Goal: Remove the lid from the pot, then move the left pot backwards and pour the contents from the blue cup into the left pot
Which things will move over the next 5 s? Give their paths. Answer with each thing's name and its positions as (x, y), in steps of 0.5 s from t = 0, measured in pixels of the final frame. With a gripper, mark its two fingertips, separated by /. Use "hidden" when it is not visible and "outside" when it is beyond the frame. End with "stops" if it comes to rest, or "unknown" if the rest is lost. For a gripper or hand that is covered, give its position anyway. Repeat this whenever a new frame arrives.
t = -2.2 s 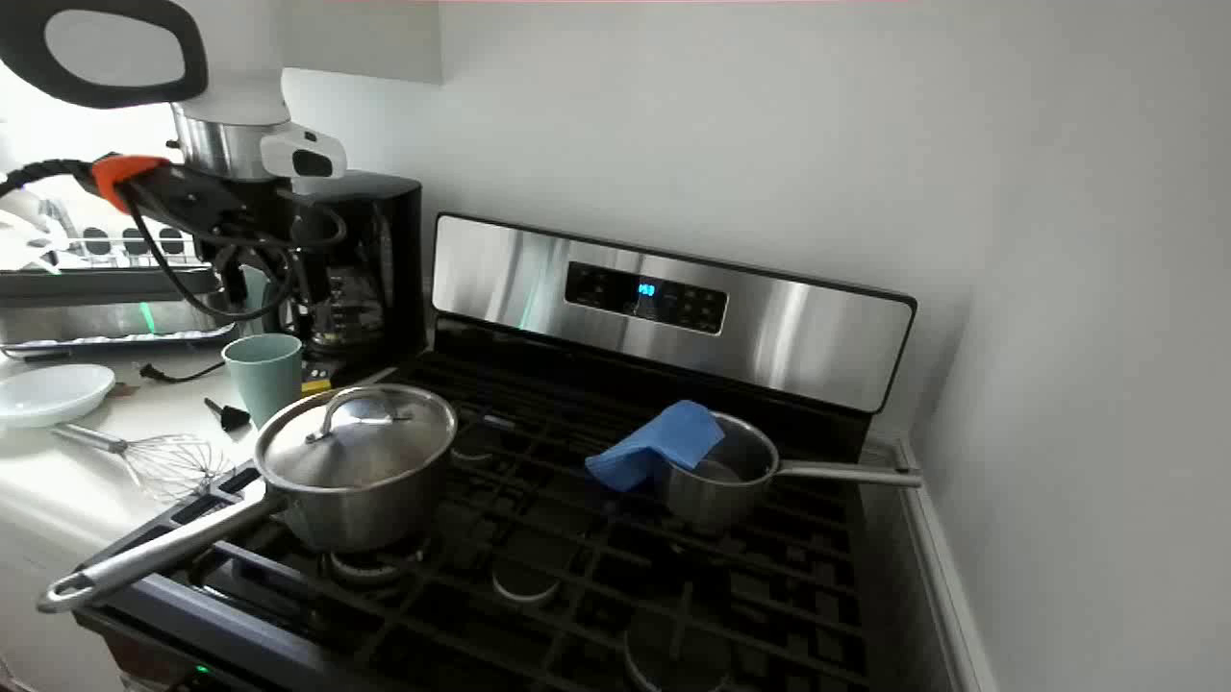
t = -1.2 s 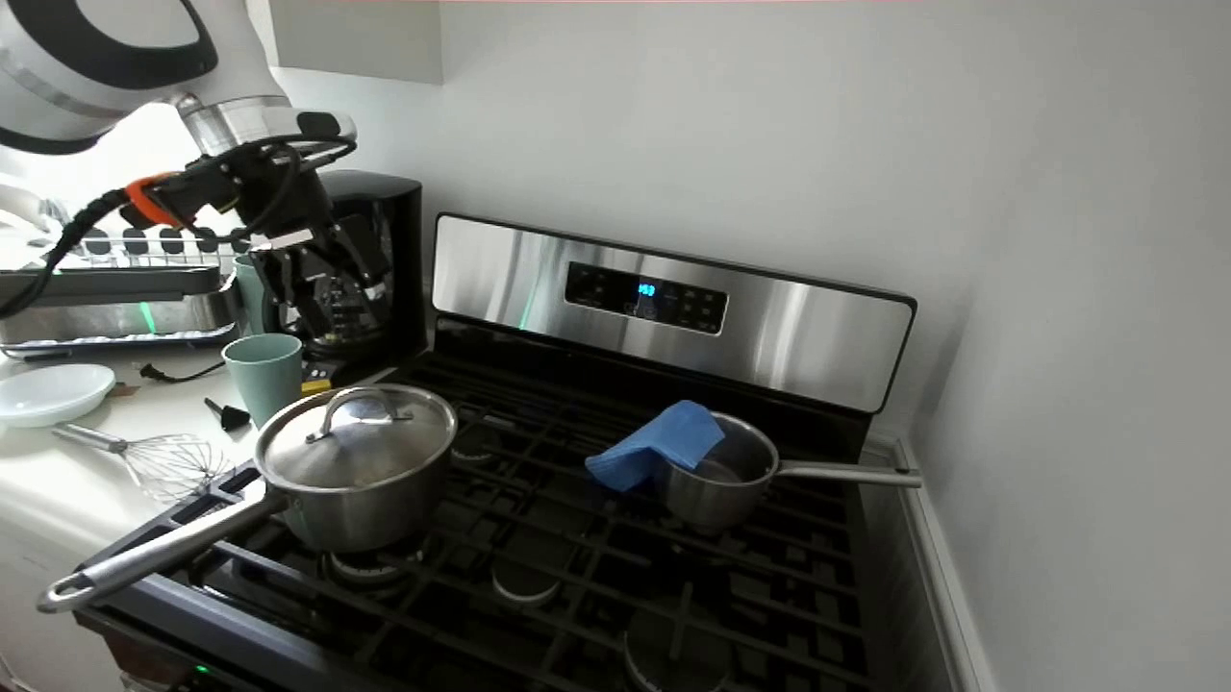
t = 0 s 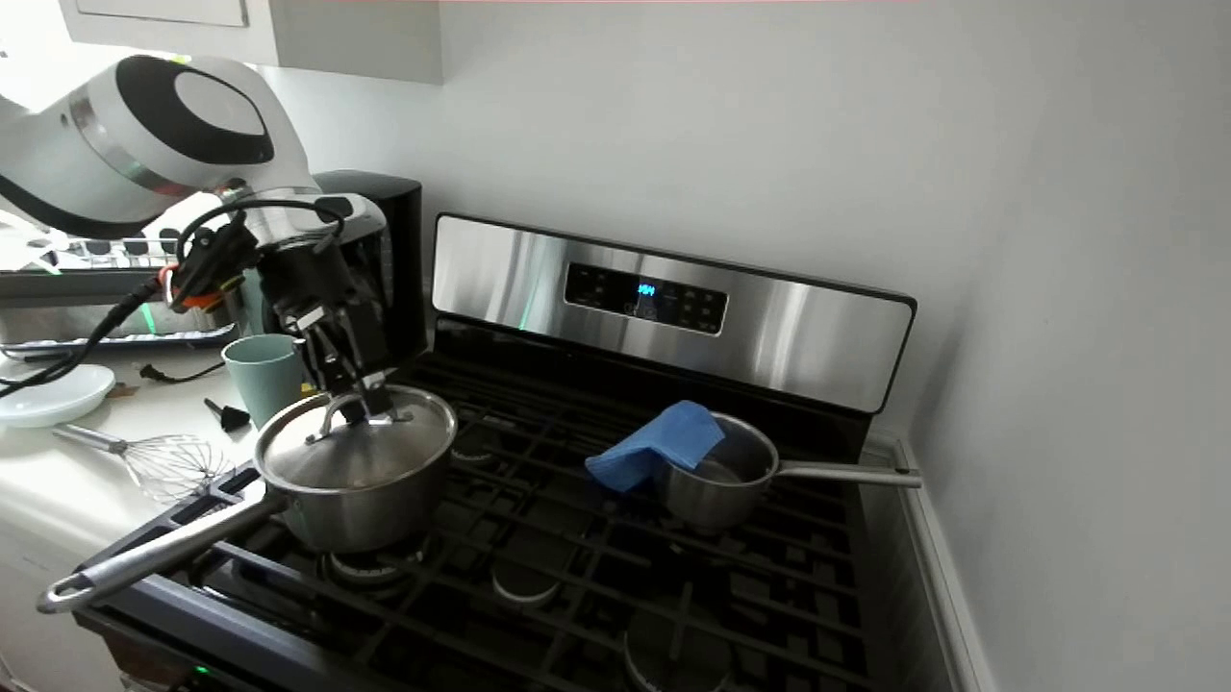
steel pot lid: (356, 436) (356, 436) (364, 424) (397, 392) (423, 391) (482, 431) (553, 504) (604, 578) (604, 591) (633, 600) (641, 607)
gripper: (385, 410)/(361, 420) (376, 425)/(371, 426) (390, 413)/(387, 414) (428, 381)/(426, 382) (439, 379)/(436, 380) (511, 410)/(509, 411) (584, 506)/(581, 506) (628, 570)/(626, 568) (630, 593)/(628, 591) (660, 608)/(656, 605) (666, 615)/(663, 613)

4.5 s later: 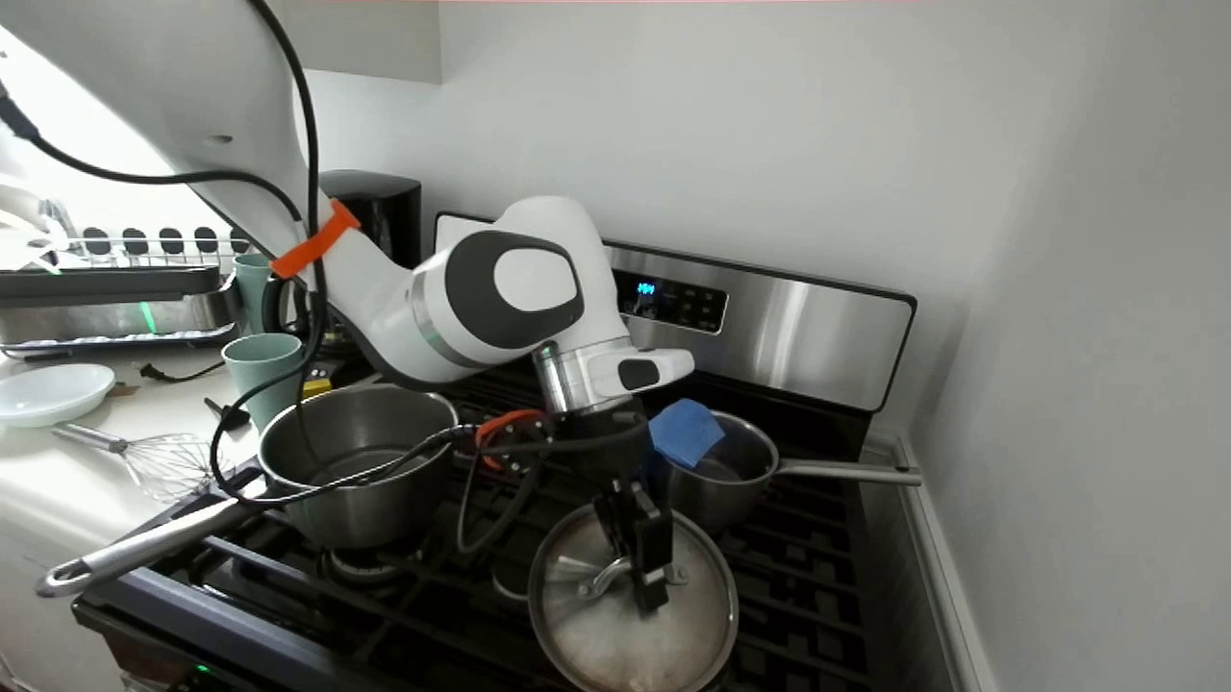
gripper: (659, 607)/(655, 604) (666, 615)/(663, 612) (677, 617)/(662, 606) (675, 606)/(644, 580) (665, 580)/(630, 553) (619, 553)/(592, 524) (480, 454)/(471, 420) (383, 405)/(385, 364) (362, 395)/(370, 351) (381, 403)/(390, 357) (399, 407)/(405, 373)

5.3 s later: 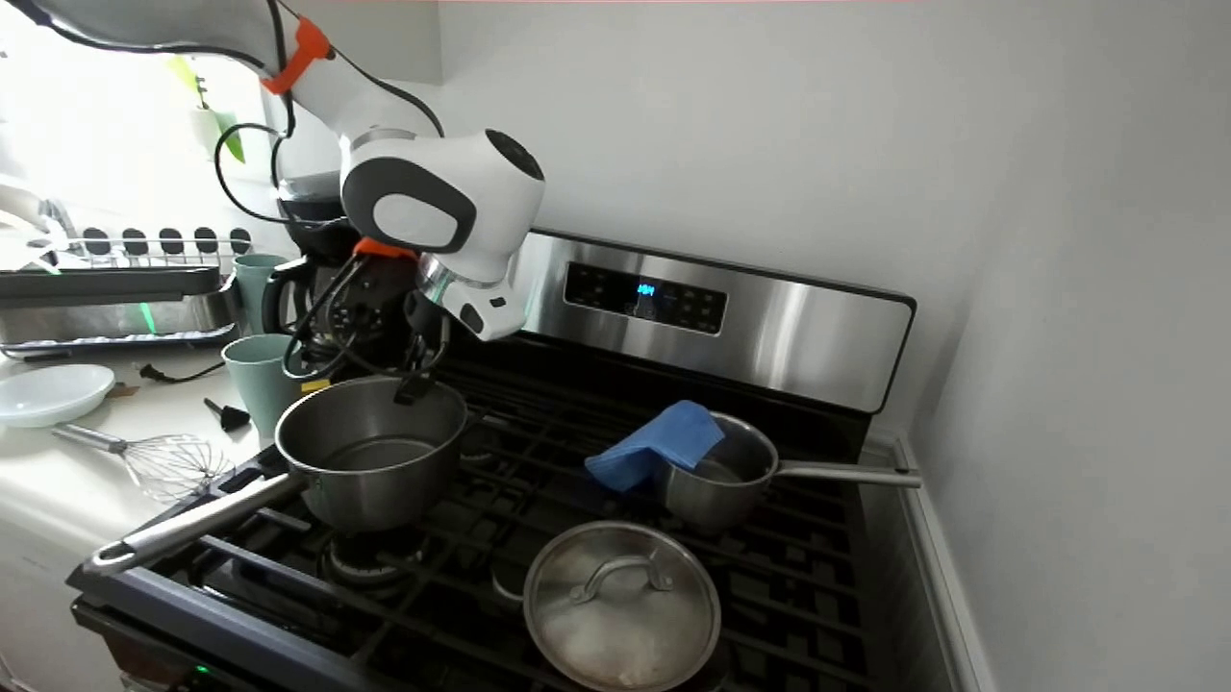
large steel saucepan: (344, 463) (359, 451) (371, 441) (391, 426) (410, 416) (422, 411) stops
gripper: (403, 406)/(407, 385) (407, 396)/(408, 390) (413, 390)/(415, 385) (430, 380)/(431, 376) (441, 374)/(442, 369) (451, 371)/(451, 367) (462, 378)/(463, 360) (464, 354)/(461, 319) (397, 322)/(382, 279) (304, 341)/(281, 291) (299, 378)/(265, 330)

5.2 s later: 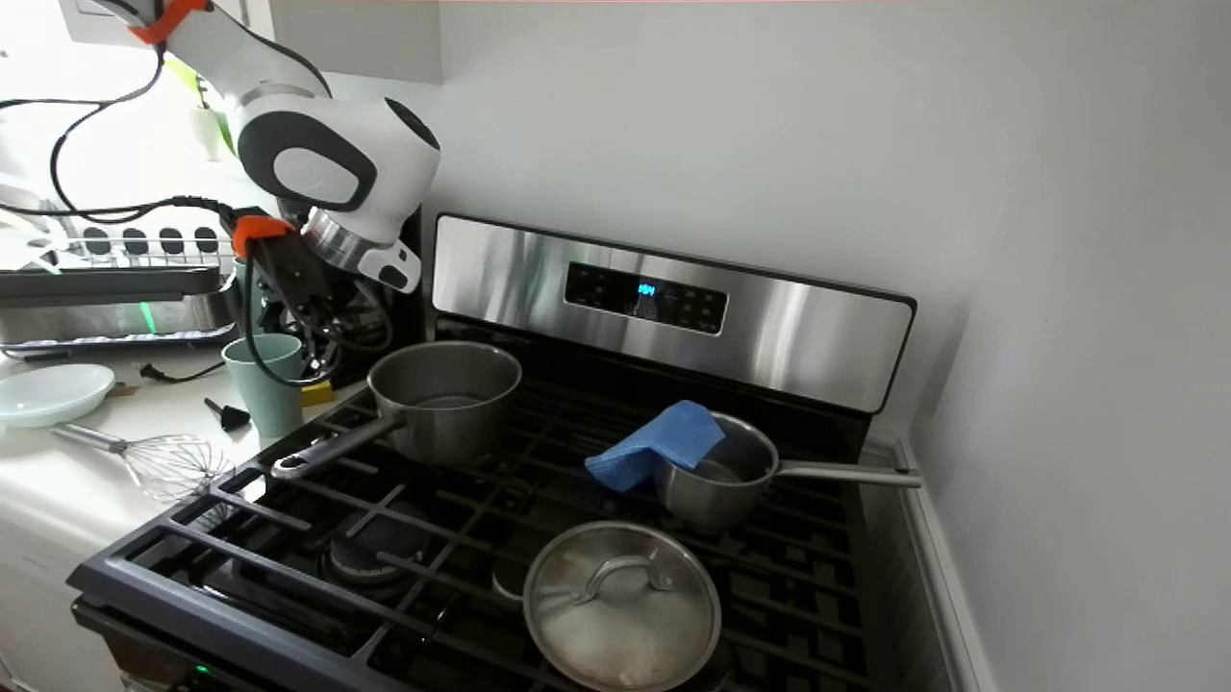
light blue cup: (267, 383) (273, 380) (278, 377) (284, 372) (296, 330) (309, 287) (340, 269) (380, 262) (428, 270) (462, 283) (472, 291)
gripper: (304, 377)/(267, 331) (307, 381)/(276, 353) (299, 380)/(292, 374) (310, 382)/(308, 380) (329, 333)/(327, 331) (341, 277)/(338, 275) (353, 261)/(350, 259) (399, 236)/(396, 235) (459, 236)/(456, 237) (479, 255)/(476, 256) (484, 254)/(482, 256)

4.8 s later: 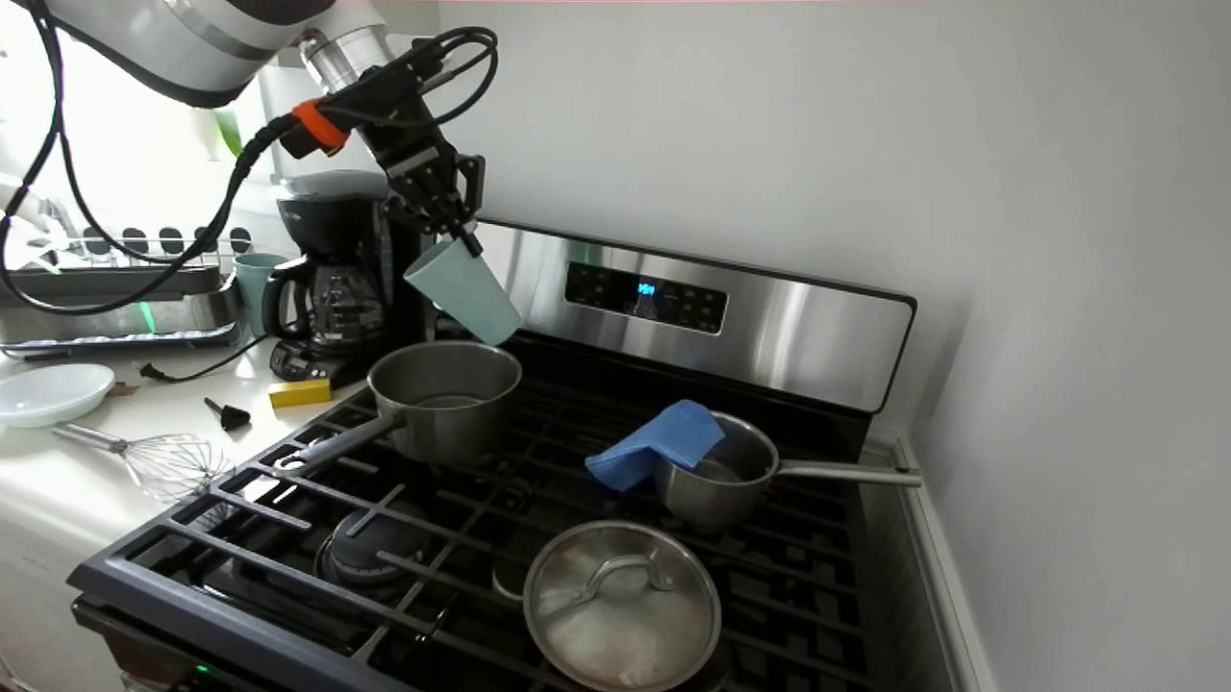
light blue cup: (465, 288) (482, 294) (493, 287) (504, 279) (511, 274) (507, 280) (504, 285) (486, 285) (452, 278) (412, 271) (329, 279)
gripper: (479, 256)/(476, 257) (490, 255)/(488, 257) (489, 253)/(487, 255) (493, 248)/(492, 251) (497, 232)/(496, 235) (493, 226)/(492, 229) (491, 237)/(490, 240) (482, 259)/(480, 262) (461, 252)/(459, 254) (425, 237)/(423, 238) (340, 251)/(337, 251)

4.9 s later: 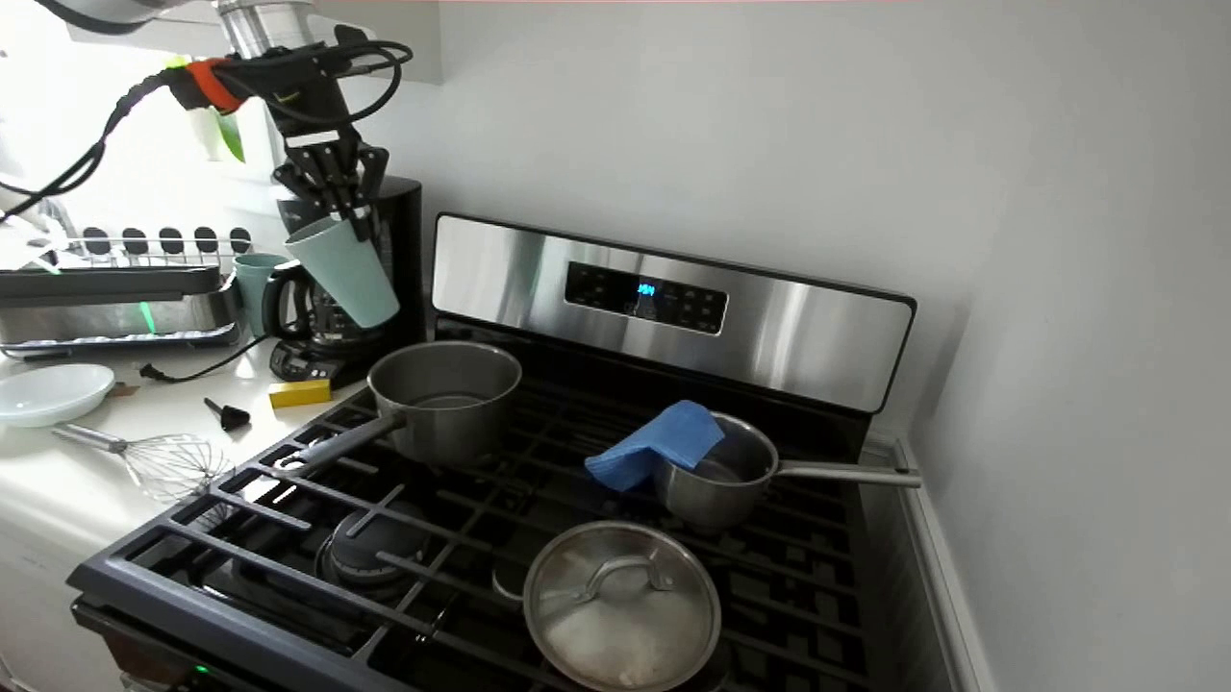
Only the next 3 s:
light blue cup: (344, 267) (287, 313) (254, 352) (251, 372) (250, 386) stops
gripper: (365, 240)/(361, 241) (308, 293)/(304, 293) (290, 334)/(286, 334) (292, 357)/(288, 357) (290, 368)/(286, 368) (298, 376)/(277, 375) (319, 325)/(259, 322)

